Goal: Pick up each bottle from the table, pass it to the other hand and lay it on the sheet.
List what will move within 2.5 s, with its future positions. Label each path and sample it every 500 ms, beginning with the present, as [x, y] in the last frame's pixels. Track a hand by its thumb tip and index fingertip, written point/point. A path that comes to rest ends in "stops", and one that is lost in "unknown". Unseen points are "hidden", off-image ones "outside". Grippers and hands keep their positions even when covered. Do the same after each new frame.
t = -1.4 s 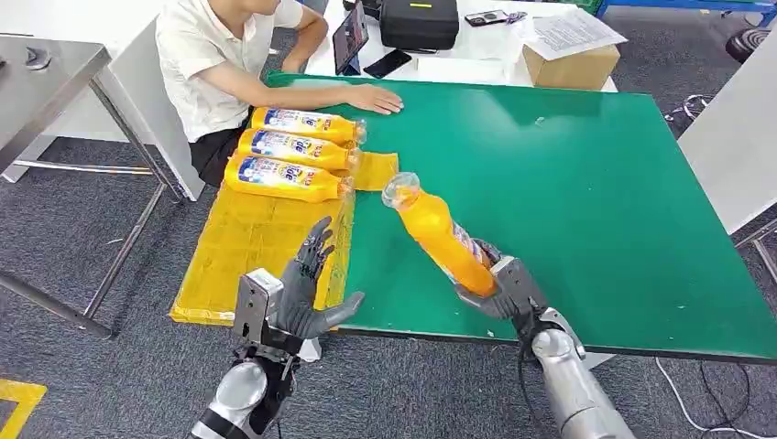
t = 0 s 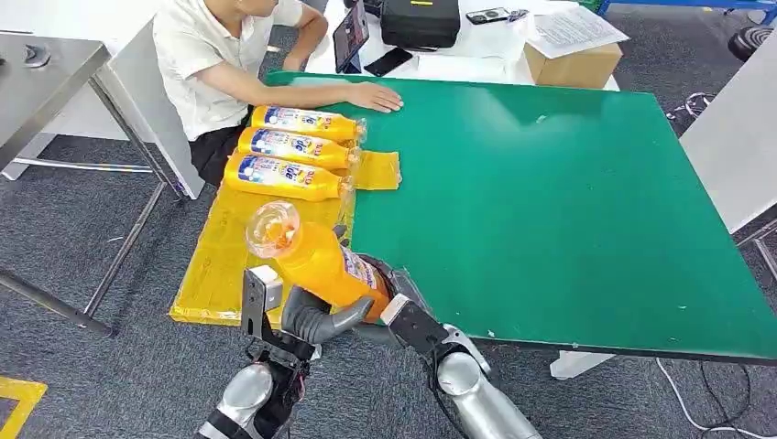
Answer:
orange detergent bottle: [325, 267] [316, 267] [309, 268] [306, 263] [304, 248] [303, 233]
left robot hand: [370, 301]/[342, 227] [364, 297]/[332, 231] [356, 295]/[324, 243] [348, 289]/[320, 244] [326, 273]/[307, 229] [304, 257]/[293, 215]
right robot hand: [348, 325]/[357, 255] [343, 330]/[349, 257] [335, 330]/[337, 252] [328, 335]/[334, 256] [320, 349]/[326, 266] [311, 363]/[319, 277]

